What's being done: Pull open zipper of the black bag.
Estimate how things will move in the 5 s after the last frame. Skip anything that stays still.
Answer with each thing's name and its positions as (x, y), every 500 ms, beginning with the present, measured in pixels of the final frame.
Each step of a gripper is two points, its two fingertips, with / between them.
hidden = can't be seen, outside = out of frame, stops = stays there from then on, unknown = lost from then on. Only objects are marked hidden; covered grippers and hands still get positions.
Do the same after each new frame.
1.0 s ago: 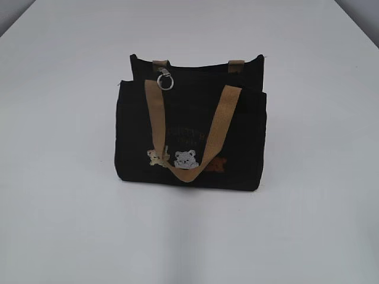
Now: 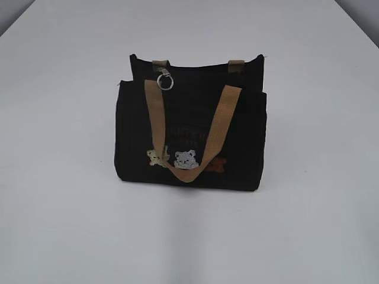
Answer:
robot's left gripper: outside outside/(2, 70) (104, 113)/(112, 133) (145, 109)/(150, 121) (151, 115)/(152, 118) (151, 115)/(153, 118) (151, 115)/(152, 118) (151, 115)/(152, 117) (151, 115)/(152, 117) (152, 114)/(153, 117) (121, 116)/(136, 123)
robot's right gripper: outside outside outside outside (270, 80)/(285, 78) (162, 64)/(176, 70) (162, 67)/(176, 73) (157, 70)/(169, 73) (171, 73)/(171, 73) (264, 78)/(264, 78) (251, 92)/(268, 94)

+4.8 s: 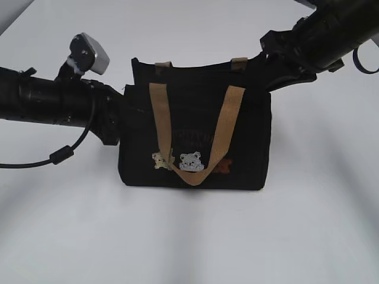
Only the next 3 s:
robot's left gripper: (146, 112)/(150, 119) (84, 120)/(99, 121) (19, 166)/(36, 167) outside outside stops
robot's right gripper: (254, 87)/(261, 88) (292, 102)/(313, 102) outside outside stops

